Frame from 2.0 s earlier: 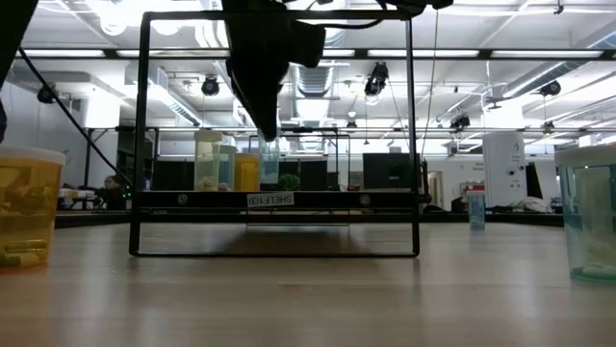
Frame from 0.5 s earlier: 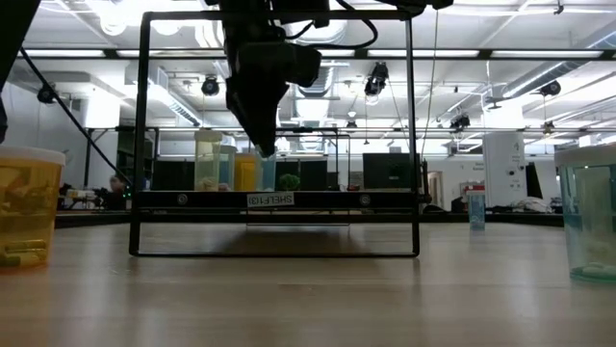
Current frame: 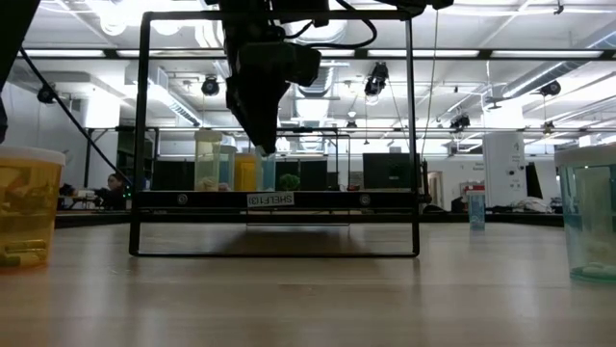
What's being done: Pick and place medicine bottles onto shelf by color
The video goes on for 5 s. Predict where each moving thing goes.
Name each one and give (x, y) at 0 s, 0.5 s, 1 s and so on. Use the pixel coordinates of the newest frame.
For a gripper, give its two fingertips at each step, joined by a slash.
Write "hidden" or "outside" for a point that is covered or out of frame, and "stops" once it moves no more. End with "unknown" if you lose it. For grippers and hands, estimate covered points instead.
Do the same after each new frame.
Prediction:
robot's left gripper: (266, 152)/(270, 149) (258, 111)/(260, 103) outside outside outside outside outside outside outside outside outside
robot's right gripper: outside outside (327, 85)/(327, 85) (293, 140)/(293, 140) (276, 166)/(276, 166) (273, 161)/(273, 161) (271, 158)/(271, 158) (281, 101)/(281, 101) outside outside outside

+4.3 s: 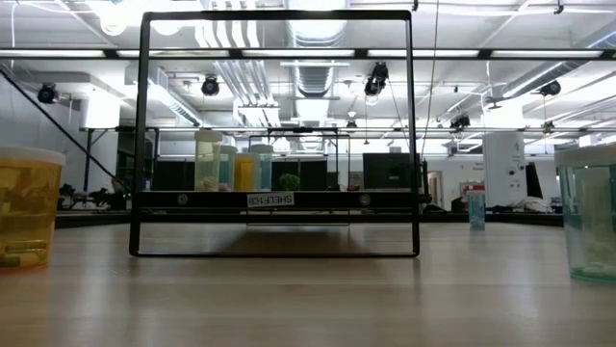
robot's left gripper: outside outside outside (22, 198)/outside outside outside outside outside outside outside outside

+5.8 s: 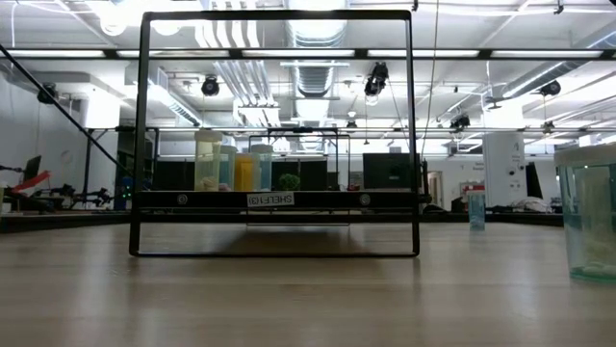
orange pill bottle: hidden hidden hidden hidden (235, 0) (254, 37) (291, 107) (289, 146) (288, 169) stops
robot's right gripper: outside outside outside outside outside (264, 44)/(266, 53) (296, 98)/(296, 105) (292, 135)/(293, 141) (290, 159)/(292, 163) (286, 159)/(287, 163) (286, 165)/(289, 169)

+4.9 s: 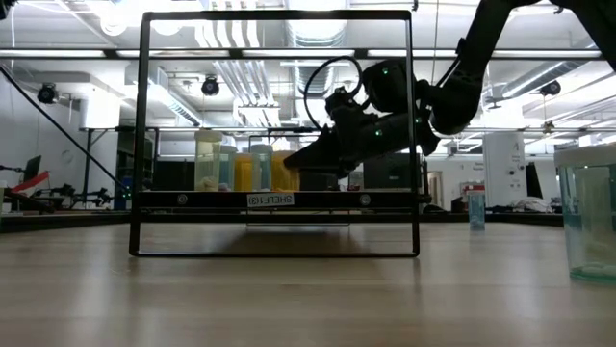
pale yellow pill bottle: (0, 206) (0, 206) (0, 206) (0, 206) (0, 206) (0, 206) (0, 206) (0, 206) (0, 197) (41, 15) (215, 32)
robot's left gripper: outside outside outside outside outside (8, 104)/(31, 101) outside outside outside (36, 0)/outside (217, 14)/(216, 7)
robot's right gripper: (286, 165)/(289, 168) (287, 168)/(290, 173) (288, 169)/(291, 174) (297, 142)/(299, 148) (328, 35)/(326, 46) (341, 19)/(336, 30) (340, 16)/(335, 26) (340, 16)/(335, 26) (340, 16)/(335, 26) (340, 16)/(335, 26) (345, 15)/(340, 25)

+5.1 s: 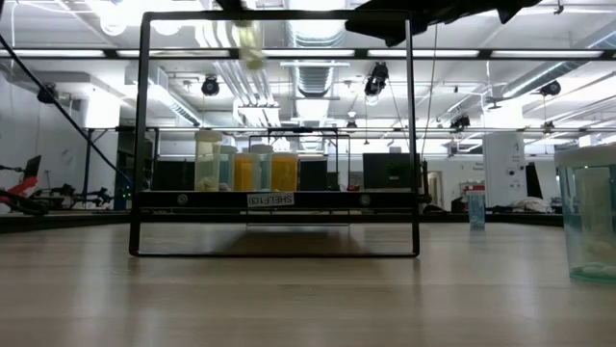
pale yellow pill bottle: (249, 36) (286, 109) (266, 251) stops
robot's left gripper: (242, 22)/(241, 16) (280, 73)/(278, 70) (279, 68)/(277, 64) outside outside outside outside (232, 53)/(233, 52) (280, 151)/(283, 148) (247, 199)/(299, 171) (246, 241)/(297, 224)
robot's right gripper: (350, 16)/(344, 27) (360, 17)/(353, 27) (360, 17)/(353, 28) (359, 17)/(353, 27) outside/(359, 4) outside outside outside outside outside outside

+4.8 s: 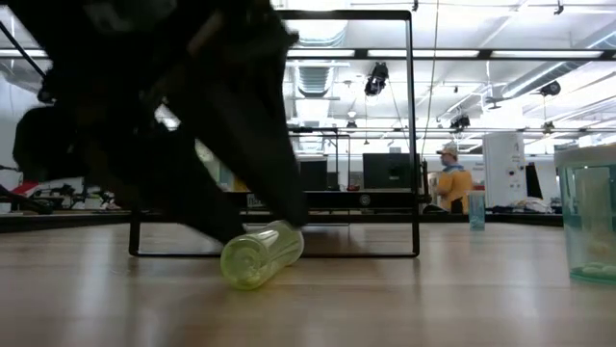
pale yellow pill bottle: (262, 254) (262, 254) (262, 251) hidden hidden hidden hidden hidden hidden hidden (302, 76)
robot's left gripper: (245, 232)/(297, 213) (244, 252)/(282, 242) (241, 251)/(260, 246) outside outside outside outside outside outside outside outside
robot's right gripper: outside outside outside outside outside outside outside outside outside outside (303, 63)/(309, 73)

